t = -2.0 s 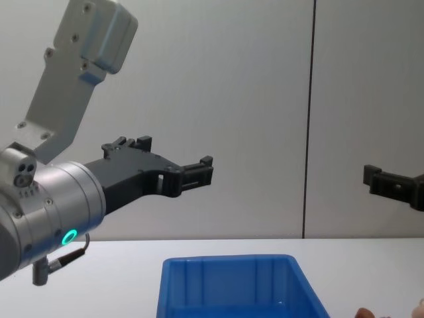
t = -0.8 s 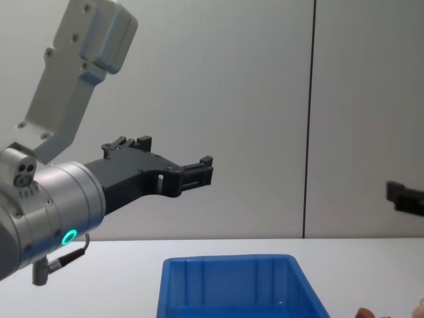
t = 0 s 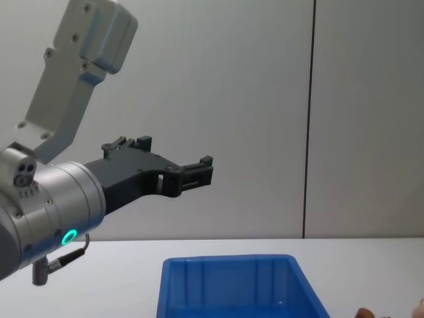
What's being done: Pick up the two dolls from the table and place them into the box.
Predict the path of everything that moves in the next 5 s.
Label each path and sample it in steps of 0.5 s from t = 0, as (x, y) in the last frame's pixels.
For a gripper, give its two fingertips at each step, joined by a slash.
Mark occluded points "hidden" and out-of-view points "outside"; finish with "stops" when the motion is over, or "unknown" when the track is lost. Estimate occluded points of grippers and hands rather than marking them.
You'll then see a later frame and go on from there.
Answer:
pink toy pig: (421, 313) (421, 313) (421, 313) (417, 311) (390, 276) (356, 234) (310, 221) (253, 298) (242, 315) stops
right gripper: outside outside outside outside outside outside (310, 247)/(346, 231) (274, 273)/(313, 244) (305, 284)/(351, 249) (358, 299)/(407, 268) outside

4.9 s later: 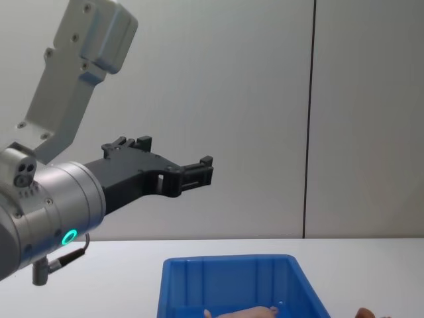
brown toy animal: (368, 316) (368, 316) (372, 315) (373, 310) (349, 265) (306, 215) hidden hidden hidden hidden hidden
left gripper: (146, 142)/(207, 163) (146, 142)/(207, 163) (146, 142)/(207, 163) (146, 142)/(207, 163) (146, 142)/(207, 163) (146, 142)/(207, 163) (146, 142)/(207, 163) (146, 142)/(207, 163) (138, 150)/(200, 171) (99, 191)/(164, 213) (60, 231)/(127, 255)
right gripper: outside (374, 317)/(417, 317) (381, 317)/(407, 317) (375, 315)/(399, 306) (351, 266)/(376, 254) (311, 218)/(338, 204) (313, 227)/(347, 208) (314, 236)/(355, 213) (320, 244)/(366, 217) (342, 245)/(388, 219) (364, 247)/(409, 221)

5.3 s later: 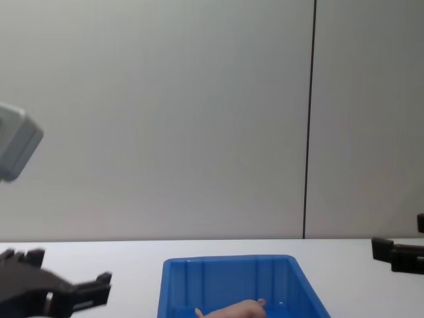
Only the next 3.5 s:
pink toy pig: (235, 313) (235, 313) (235, 313) (235, 313) (235, 313) (235, 313) (238, 313) (243, 313)
small blue toy: hidden hidden hidden hidden hidden (107, 278) (167, 263) (199, 305)
left gripper: (37, 255)/(105, 280) outside outside outside outside (101, 279)/(129, 285) (158, 219)/(195, 230) (184, 196)/(235, 213)

